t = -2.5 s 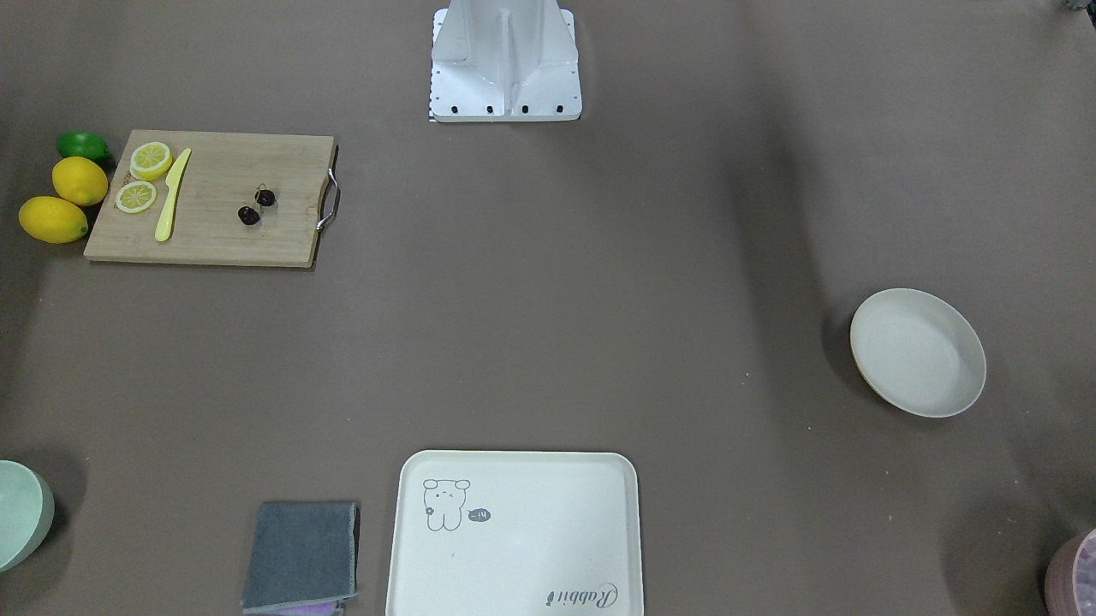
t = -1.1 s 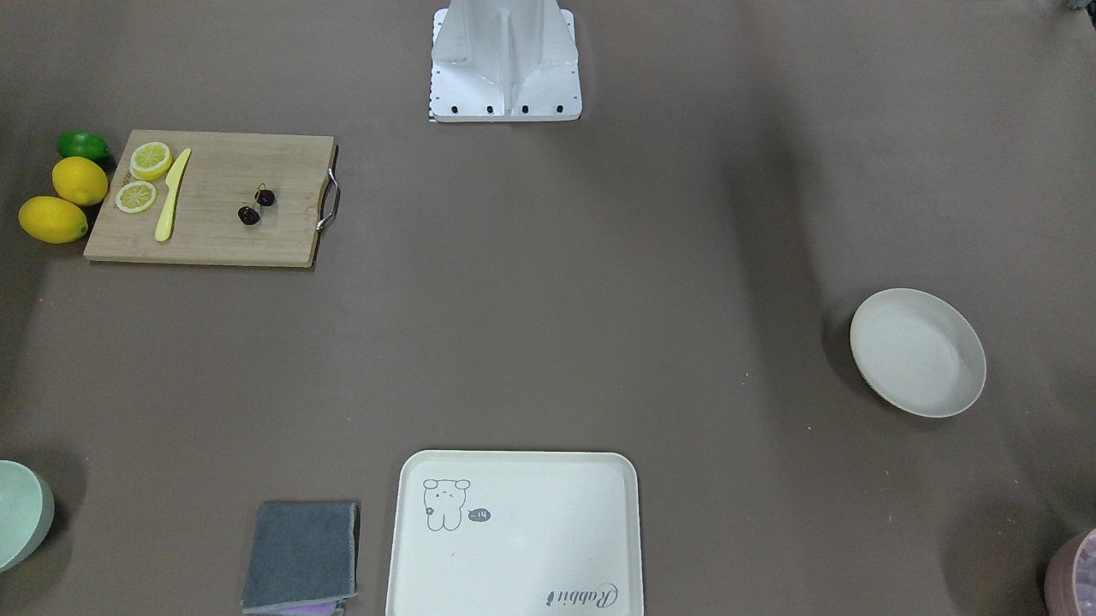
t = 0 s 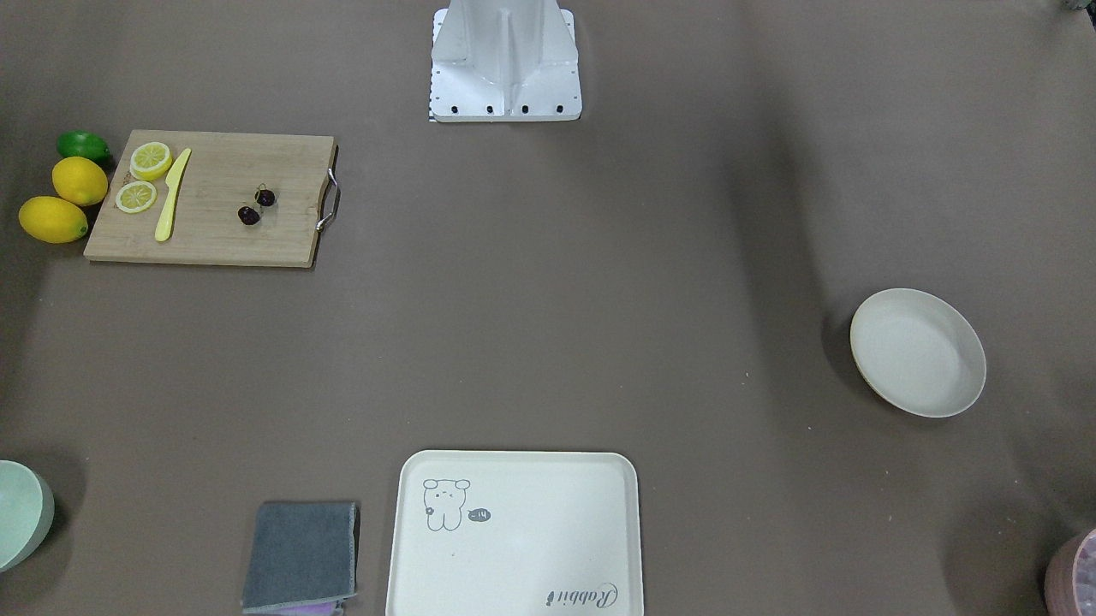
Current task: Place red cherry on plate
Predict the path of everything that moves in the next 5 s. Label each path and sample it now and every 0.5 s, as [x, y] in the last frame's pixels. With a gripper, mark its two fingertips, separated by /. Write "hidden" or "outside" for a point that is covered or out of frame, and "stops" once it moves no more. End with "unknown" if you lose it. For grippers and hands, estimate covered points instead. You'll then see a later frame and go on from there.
round cream plate: [918, 352] [918, 352] [918, 352] [918, 352] [918, 352] [918, 352] [918, 352] [918, 352] [918, 352] [927, 360] [936, 367]
robot's left gripper: outside outside outside outside outside outside/[1048, 287] [1022, 351]/[965, 339] [1008, 354]/[952, 344] [1004, 353]/[955, 346] [980, 353]/[970, 351] [1005, 359]/[1002, 359]

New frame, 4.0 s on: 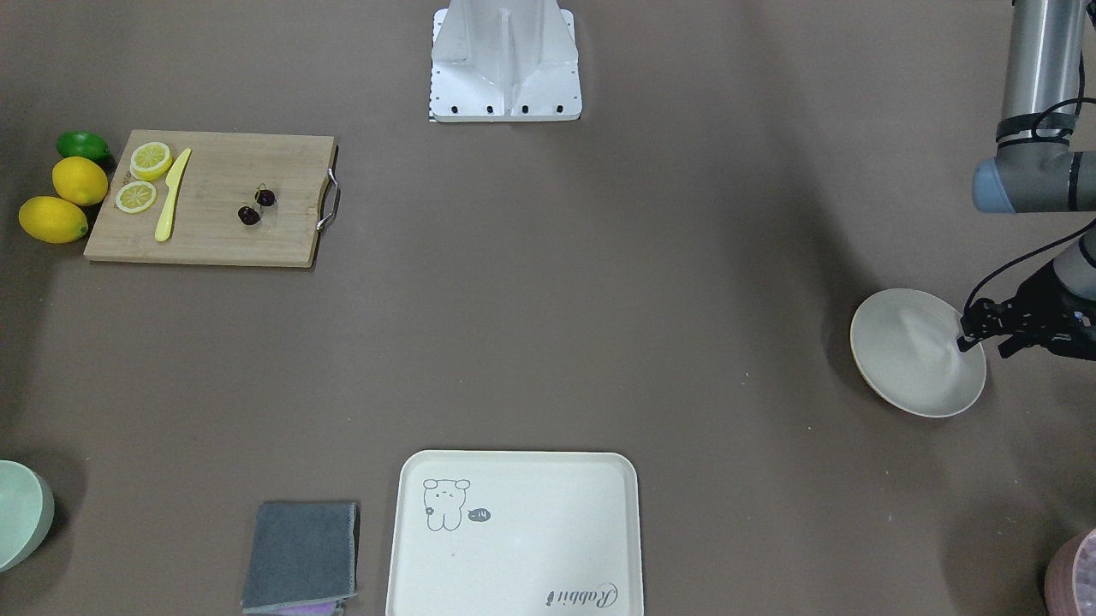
round cream plate: [918, 352] [927, 360] [936, 367] [945, 374] [778, 363] [626, 337] [546, 314] [528, 303] [509, 293] stops
robot's left gripper: [1003, 353]/[956, 346] [979, 353]/[970, 351] [1007, 360]/[1004, 359] [1017, 367]/[1014, 367] [851, 362]/[849, 362] [683, 331]/[681, 331] [599, 302]/[596, 301] [572, 292]/[569, 292] [572, 287]/[569, 287] [593, 287]/[557, 283] [627, 298]/[567, 288]
robot's right gripper: outside outside outside outside outside outside [20, 231]/outside [129, 240]/[65, 229] [201, 227]/[140, 216] [242, 216]/[183, 205] [271, 209]/[214, 195]

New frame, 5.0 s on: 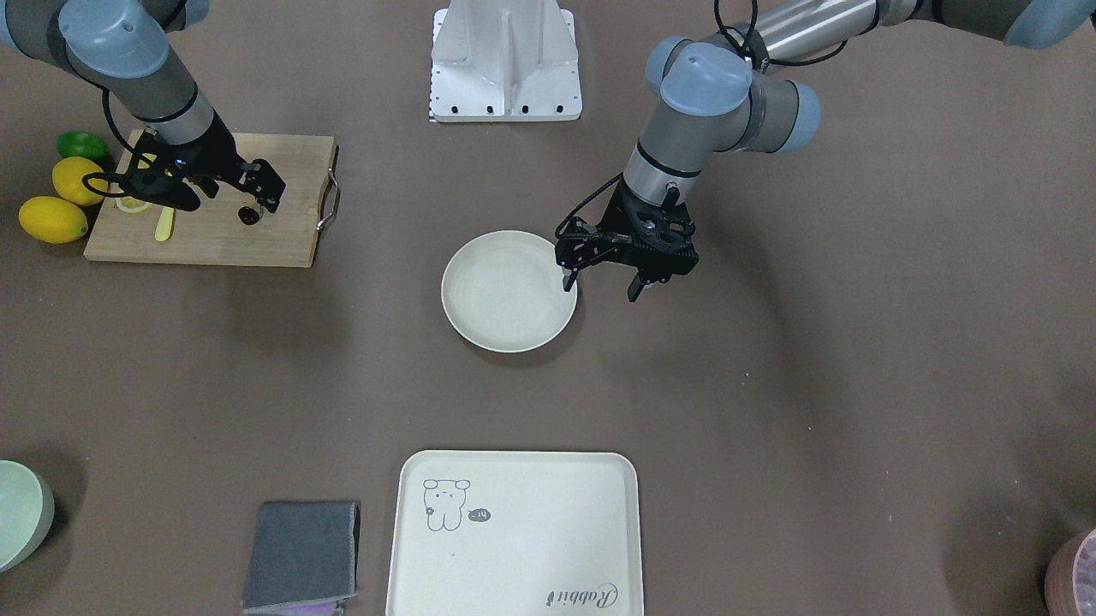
pair of dark red cherries: [257, 205] [258, 205] [258, 205] [283, 212] [330, 224] [378, 237] [487, 268] [505, 269] [515, 266] stops
robot's left gripper: [626, 298]/[566, 288] [627, 299]/[567, 289] [628, 300]/[567, 289] [658, 321]/[595, 308] [772, 359]/[706, 349] [906, 360]/[839, 353] [1036, 341]/[965, 334] [1084, 328]/[1011, 321] outside/[1036, 312] outside outside
robot's right gripper: [270, 209]/[214, 195] [279, 205]/[227, 191] [260, 196]/[252, 194] [262, 200]/[260, 199] [339, 215]/[337, 214] [423, 246]/[421, 246] [488, 260]/[486, 260] [507, 260]/[500, 259] [501, 292]/[447, 286] [217, 316]/[137, 317] outside

